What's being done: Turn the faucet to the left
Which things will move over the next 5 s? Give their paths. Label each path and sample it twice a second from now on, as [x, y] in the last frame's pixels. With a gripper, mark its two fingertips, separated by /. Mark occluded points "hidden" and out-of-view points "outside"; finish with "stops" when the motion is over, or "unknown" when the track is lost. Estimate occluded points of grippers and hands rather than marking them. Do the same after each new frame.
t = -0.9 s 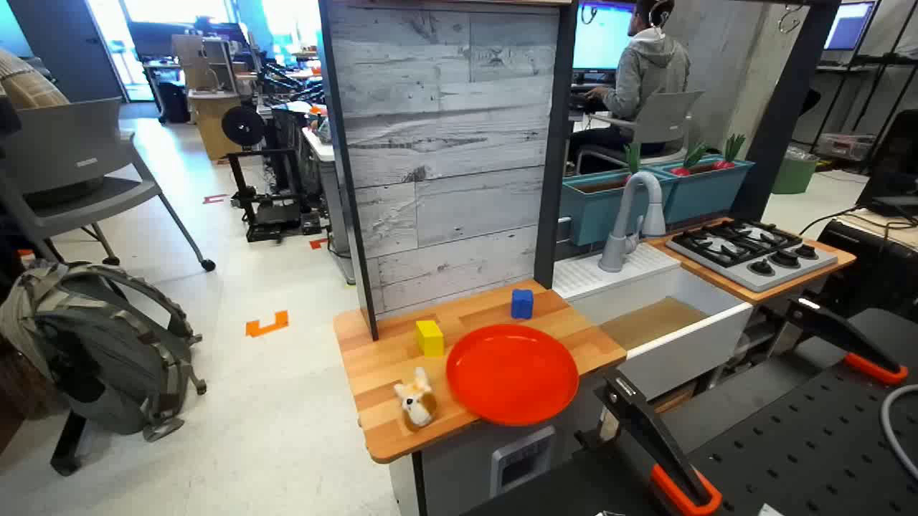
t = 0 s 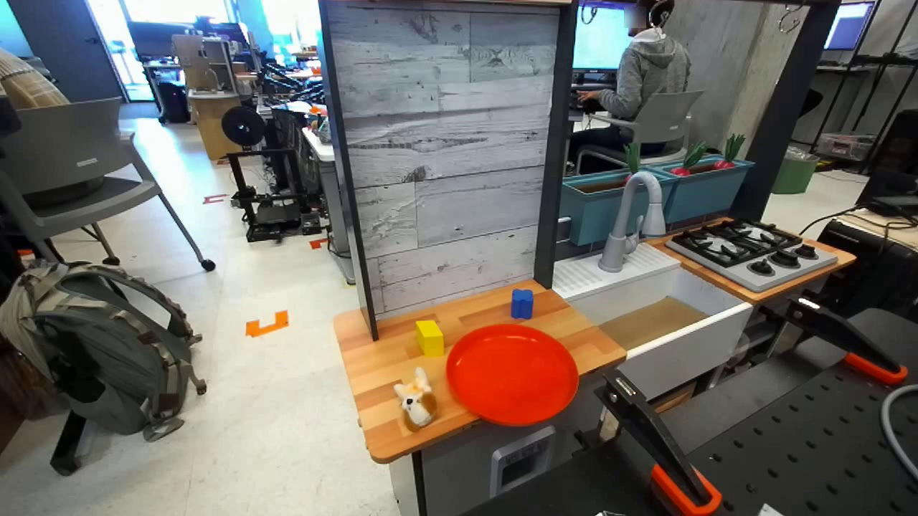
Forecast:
gripper: outside [729, 25]/[658, 18] [697, 106]/[640, 105] [686, 157]/[636, 159] [684, 181]/[636, 184] [679, 195]/[634, 198] [664, 205]/[646, 207] [657, 207]/[644, 208] [643, 207]/[630, 206] [628, 205]/[615, 203] [622, 205]/[609, 202]

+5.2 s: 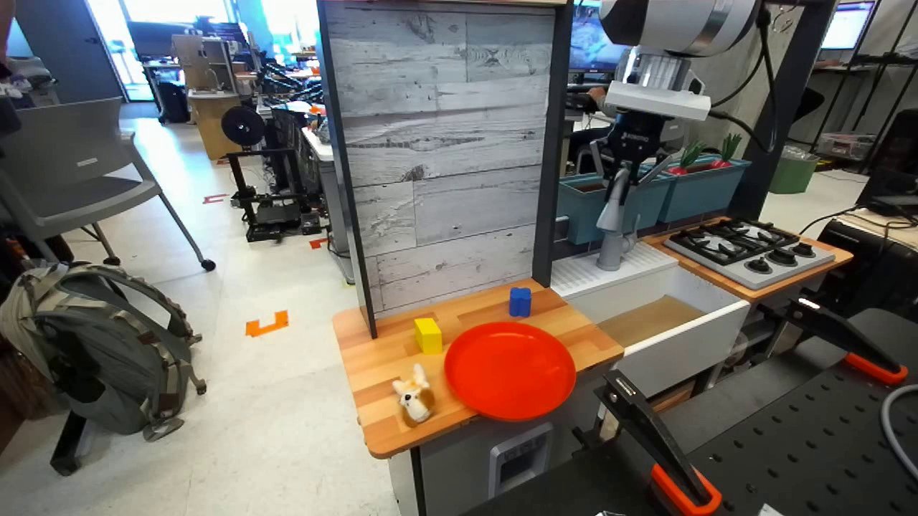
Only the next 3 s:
gripper: [621, 205]/[608, 202] [609, 202]/[591, 198] [604, 201]/[564, 187] [603, 199]/[562, 183] [606, 199]/[566, 183] [619, 189]/[576, 175] [621, 180]/[573, 170]

